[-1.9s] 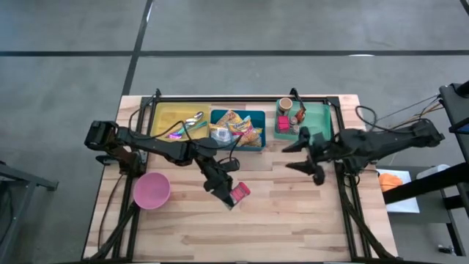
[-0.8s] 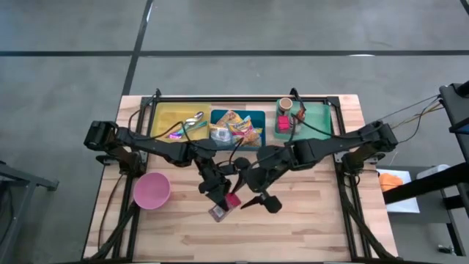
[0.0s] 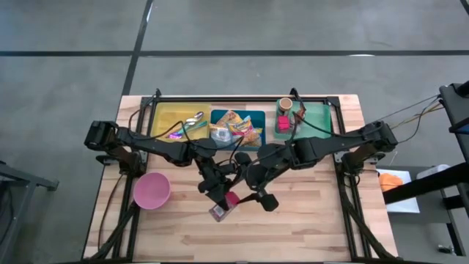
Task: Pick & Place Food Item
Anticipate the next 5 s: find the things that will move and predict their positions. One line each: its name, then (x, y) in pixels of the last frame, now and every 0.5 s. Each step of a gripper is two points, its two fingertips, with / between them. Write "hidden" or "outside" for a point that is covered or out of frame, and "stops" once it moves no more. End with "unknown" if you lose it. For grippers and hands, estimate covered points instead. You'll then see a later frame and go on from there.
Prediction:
robot's left gripper: (231, 209)/(227, 211) (231, 209)/(226, 211) (231, 209)/(226, 211) (230, 209)/(224, 211) (230, 209)/(224, 211) (229, 209)/(224, 211) (225, 211)/(217, 212) stops
robot's right gripper: (238, 204)/(230, 189) (242, 211)/(233, 197) (239, 210)/(231, 196) (242, 216)/(230, 195) (236, 210)/(226, 188) (237, 213)/(226, 189) (234, 214)/(223, 191) (229, 213)/(220, 189) (228, 210)/(220, 191) (227, 209)/(221, 195) (228, 211)/(223, 198)

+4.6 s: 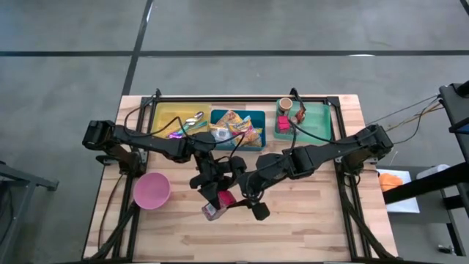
red-capped spice bottle: (219, 205) (220, 208) (225, 204) (246, 179) (271, 150) (297, 121) (301, 123) (305, 125) stops
robot's left gripper: (226, 209)/(218, 210) (226, 209)/(217, 210) (230, 199)/(224, 200) (226, 180)/(220, 180) (205, 139)/(209, 145) (195, 127)/(196, 138) (189, 131)/(188, 140) (185, 132)/(185, 143) (184, 133)/(184, 143) stops
robot's right gripper: (227, 209)/(221, 195) (229, 211)/(223, 198) (233, 206)/(229, 193) (239, 194)/(237, 180) (265, 151)/(270, 142) (303, 124)/(312, 120) (314, 126)/(324, 124) (311, 124)/(320, 124) (304, 123)/(313, 121) (301, 128)/(317, 125) (302, 119)/(317, 116)

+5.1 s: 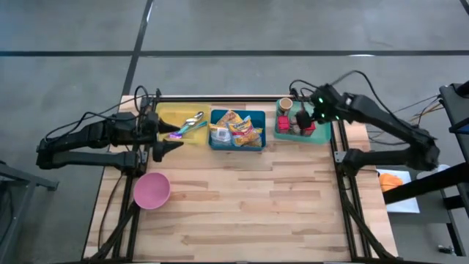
robot's left gripper: (180, 130)/(184, 143) (178, 129)/(183, 143) (176, 129)/(178, 144) (170, 135)/(170, 150) (178, 145)/(178, 160) (184, 149)/(184, 164) stops
robot's right gripper: (298, 119)/(312, 115) (294, 123)/(304, 116) (297, 152)/(290, 141) (317, 164)/(305, 150) (318, 171)/(304, 157) (321, 179)/(306, 164) (313, 181)/(300, 167) stops

